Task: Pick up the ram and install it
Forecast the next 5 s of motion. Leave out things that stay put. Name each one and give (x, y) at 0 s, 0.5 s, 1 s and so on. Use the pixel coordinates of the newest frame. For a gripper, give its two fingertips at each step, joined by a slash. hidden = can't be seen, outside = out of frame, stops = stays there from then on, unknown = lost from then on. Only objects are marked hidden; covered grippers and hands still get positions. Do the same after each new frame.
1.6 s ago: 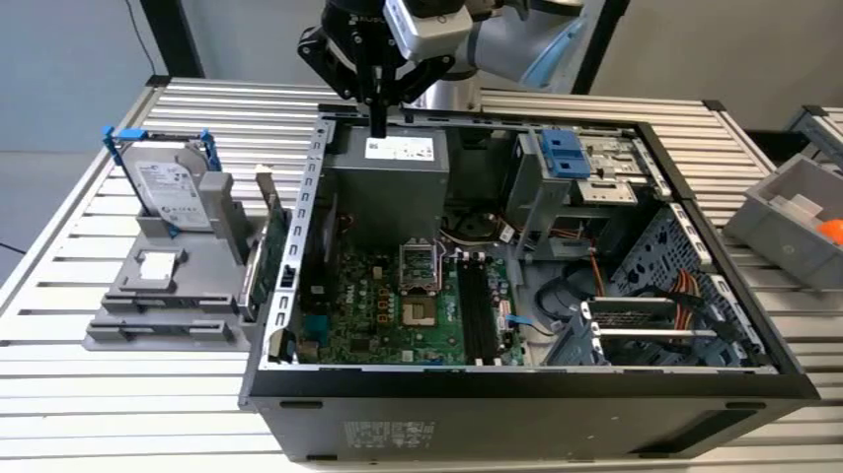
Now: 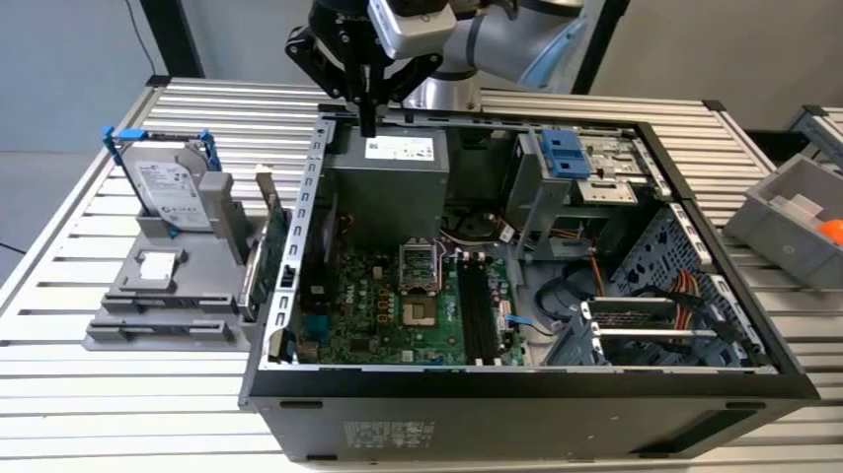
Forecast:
gripper: (369, 135)/(369, 135) (367, 135)/(367, 135) (364, 134)/(364, 134) (359, 134)/(359, 134) (353, 134)/(353, 134) (346, 134)/(346, 134) (340, 134)/(340, 134) (333, 134)/(333, 134) (328, 134)/(328, 134) (322, 133)/(322, 133) (316, 133)/(316, 133)

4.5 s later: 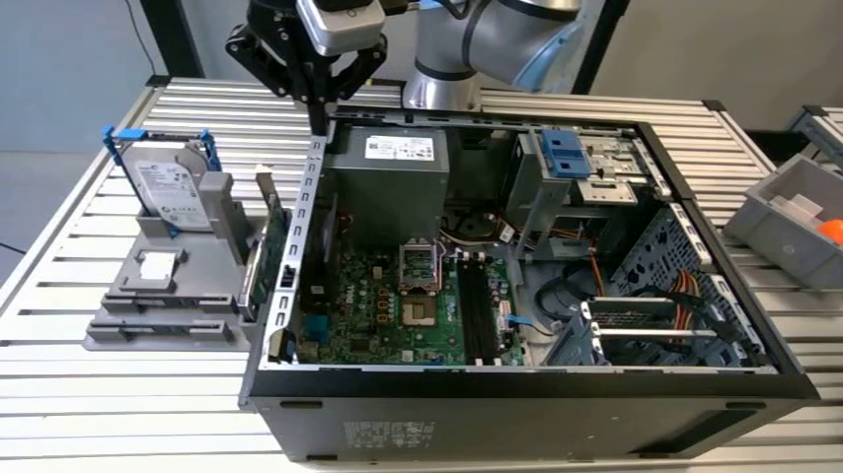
gripper: (322, 133)/(322, 133) (316, 133)/(316, 133) (309, 133)/(309, 133) (303, 133)/(303, 133) (297, 133)/(297, 133) (292, 133)/(292, 133) (287, 132)/(287, 132) (282, 132)/(282, 132) (277, 132)/(277, 132) (272, 132)/(272, 132) (267, 132)/(267, 132)

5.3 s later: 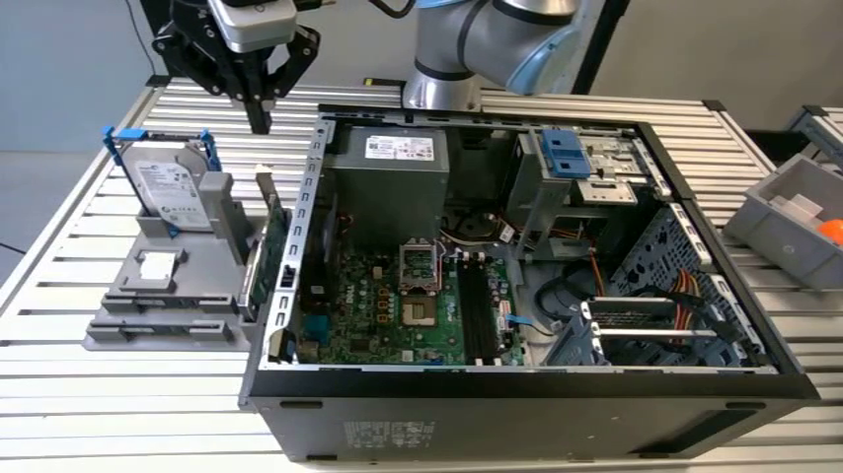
gripper: (264, 132)/(264, 132) (258, 132)/(258, 132) (253, 131)/(253, 131) (248, 131)/(248, 131) (242, 131)/(242, 131) (237, 131)/(237, 131) (232, 131)/(232, 131) (227, 131)/(227, 131) (222, 131)/(222, 131) (217, 131)/(217, 131) (212, 130)/(212, 130)

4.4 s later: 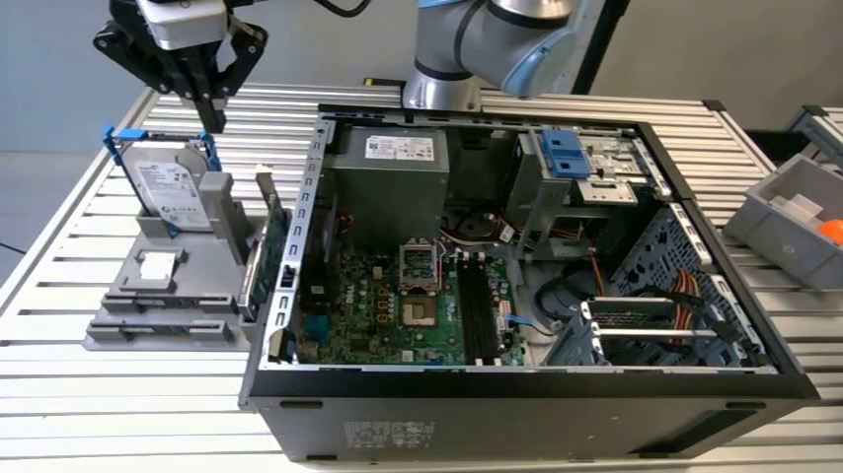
gripper: (218, 131)/(218, 131) (213, 131)/(213, 131) (209, 130)/(209, 130) (203, 130)/(203, 130) (197, 130)/(197, 130) (192, 130)/(192, 130) (186, 130)/(186, 130) (180, 130)/(180, 130) (174, 129)/(174, 129) (168, 129)/(168, 129) (163, 129)/(163, 129)

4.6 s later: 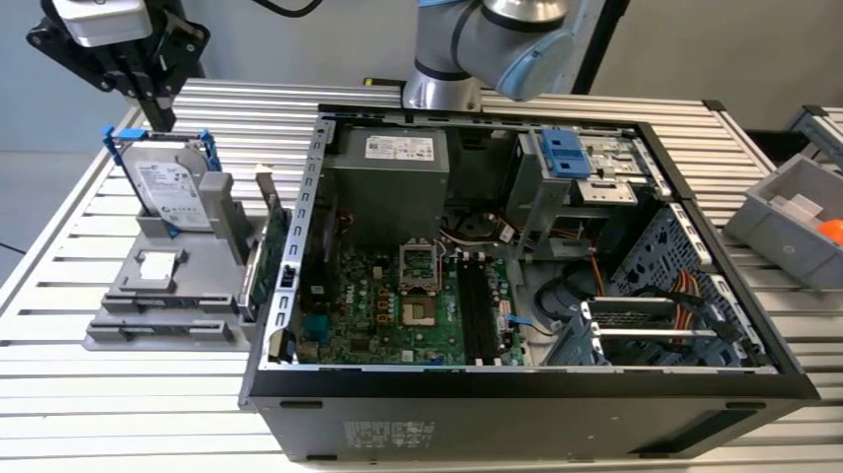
gripper: (167, 129)/(167, 129) (162, 129)/(162, 129) (157, 129)/(157, 129) (152, 129)/(152, 129) (147, 129)/(147, 129) (142, 128)/(142, 128) (139, 128)/(139, 128) (135, 128)/(135, 128) stops

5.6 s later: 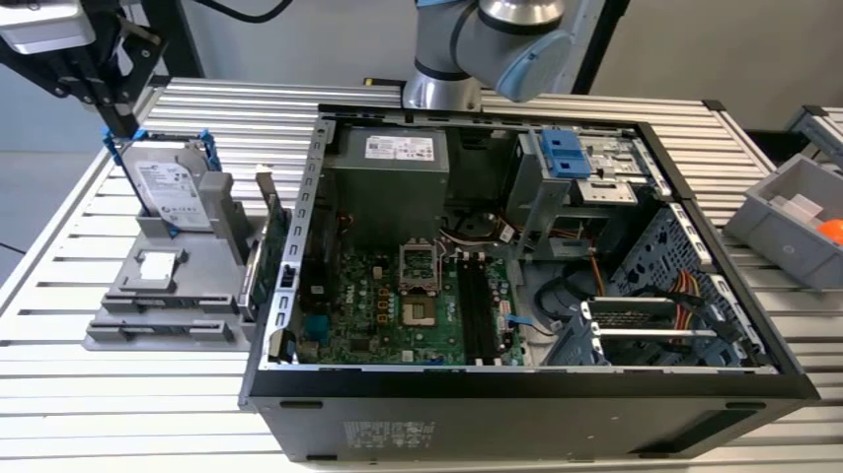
gripper: (129, 136)/(129, 136) (127, 140)/(127, 140) (124, 144)/(124, 144) (121, 148)/(121, 148) (118, 151)/(118, 151) (116, 155)/(116, 155) (113, 159)/(113, 159) (110, 163)/(110, 163) (106, 168)/(106, 168) (102, 174)/(102, 174) (99, 179)/(99, 179)

